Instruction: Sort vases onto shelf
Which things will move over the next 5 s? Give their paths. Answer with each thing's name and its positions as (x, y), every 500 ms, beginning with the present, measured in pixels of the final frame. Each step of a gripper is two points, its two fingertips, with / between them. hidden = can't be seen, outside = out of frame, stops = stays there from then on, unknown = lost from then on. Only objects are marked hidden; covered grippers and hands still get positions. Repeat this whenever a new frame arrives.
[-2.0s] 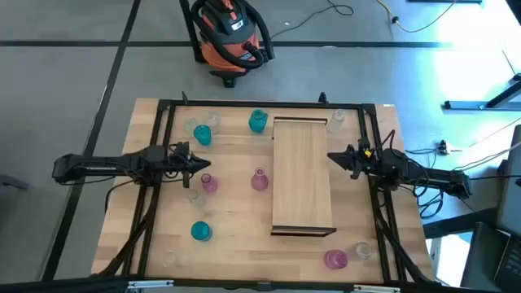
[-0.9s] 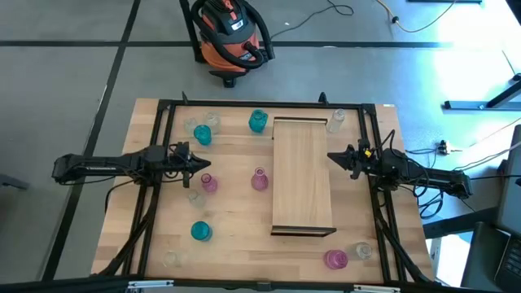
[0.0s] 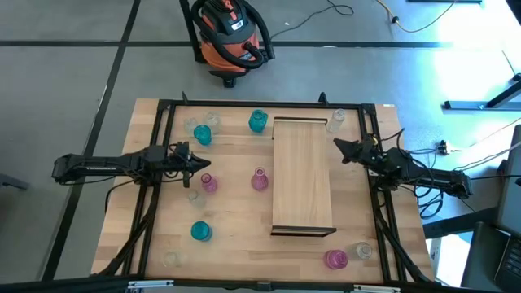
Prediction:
robot's left gripper: (212, 164)/(212, 164) (204, 141)/(204, 141) (157, 107)/(157, 107) (138, 97)/(138, 97) (184, 115)/(184, 115) (185, 128)/(192, 134) (191, 129)/(202, 134) (199, 128)/(209, 131) (200, 129)/(210, 134) (195, 131)/(205, 135) (190, 129)/(201, 133)
robot's right gripper: (336, 139)/(336, 139) (371, 115)/(371, 115) (397, 97)/(397, 97) (376, 55)/(376, 55) (324, 63)/(324, 63) (325, 62)/(325, 62) (325, 62)/(325, 62) (323, 64)/(323, 64) stops

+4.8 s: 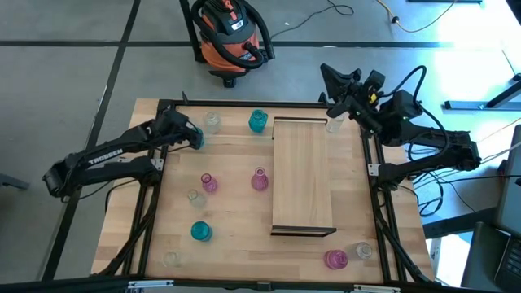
robot's left gripper: (191, 130)/(201, 134) (186, 130)/(197, 134) (188, 133)/(199, 138) (191, 134)/(200, 138) (195, 133)/(201, 136) (195, 133)/(201, 135) (198, 133)/(204, 135) stops

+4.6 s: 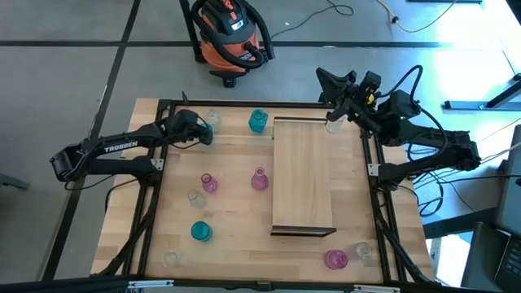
teal glass vase: (205, 133) (206, 137) (206, 141) (207, 144) (207, 144) (207, 145) (208, 146) (207, 147) (205, 147) (211, 145) (228, 138)
robot's left gripper: (200, 131)/(208, 134) (201, 133)/(206, 134) (205, 130)/(209, 132) (212, 131)/(214, 132) (195, 126)/(203, 130) (204, 142)/(213, 148) (210, 145)/(214, 158) (207, 134)/(204, 151) (208, 139)/(205, 154) (206, 142)/(205, 155) (215, 144)/(218, 156)
robot's right gripper: (318, 69)/(318, 69) (318, 69)/(318, 69) (317, 70)/(317, 70) (316, 71)/(316, 71) (315, 73)/(315, 73) (314, 74)/(314, 74) (313, 75)/(313, 75) (310, 79)/(310, 79) stops

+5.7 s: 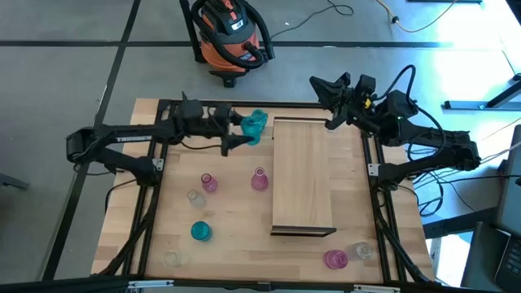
teal glass vase: (251, 129) (270, 131) (290, 132) (301, 133) (300, 133) (299, 134) (299, 134) (299, 134) (299, 135) (300, 137) (301, 140)
robot's left gripper: (256, 122)/(256, 136) (276, 124)/(277, 137) (298, 123)/(300, 138) (301, 126)/(306, 140) (300, 125)/(306, 139) (299, 127)/(305, 141) (300, 127)/(306, 142) (300, 127)/(305, 141) (300, 126)/(305, 142) (301, 131)/(306, 146) (301, 132)/(306, 146)
robot's right gripper: (311, 78)/(311, 78) (316, 77)/(316, 77) (327, 75)/(327, 75) (333, 75)/(333, 75) (333, 76)/(333, 76) (333, 76)/(333, 76) (333, 76)/(333, 76) (333, 77)/(333, 77) (333, 77)/(333, 77) (329, 80)/(329, 80) (329, 80)/(329, 80)

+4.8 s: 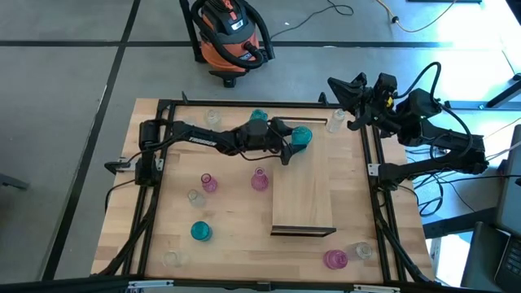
robot's left gripper: (301, 132)/(306, 146) (303, 136)/(307, 150) (304, 134)/(307, 150) (305, 133)/(309, 150) (305, 133)/(308, 149) (304, 132)/(308, 148) (303, 128)/(308, 147) (305, 124)/(310, 143) (302, 112)/(309, 129) (303, 111)/(298, 123) (295, 112)/(278, 103)
robot's right gripper: (329, 80)/(329, 80) (329, 81)/(329, 81) (321, 88)/(321, 88) (308, 110)/(308, 110) (307, 120)/(307, 120) (303, 122)/(303, 122) (303, 122)/(303, 122) (303, 122)/(303, 122) (303, 122)/(303, 122) (303, 122)/(303, 122) (299, 112)/(299, 112)

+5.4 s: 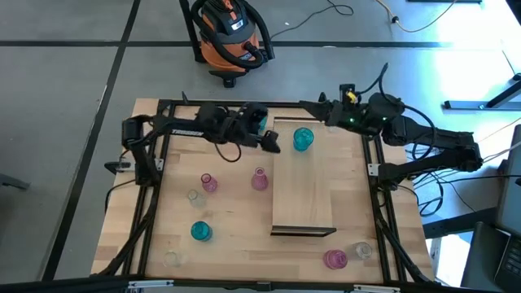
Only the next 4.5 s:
robot's left gripper: (278, 154)/(257, 148) (265, 144)/(269, 151) (245, 135)/(255, 145) (239, 130)/(250, 140) (238, 131)/(249, 143) (238, 132)/(249, 143) (237, 129)/(248, 140) (236, 102)/(253, 110) (247, 107)/(263, 112) (249, 102)/(264, 114)
robot's right gripper: (300, 102)/(300, 102) (296, 121)/(296, 121) (303, 169)/(303, 169) (299, 167)/(299, 167) (296, 152)/(296, 152) (298, 144)/(298, 144) (296, 144)/(296, 144) (301, 129)/(301, 130) (328, 112)/(328, 112) (327, 114)/(327, 114)

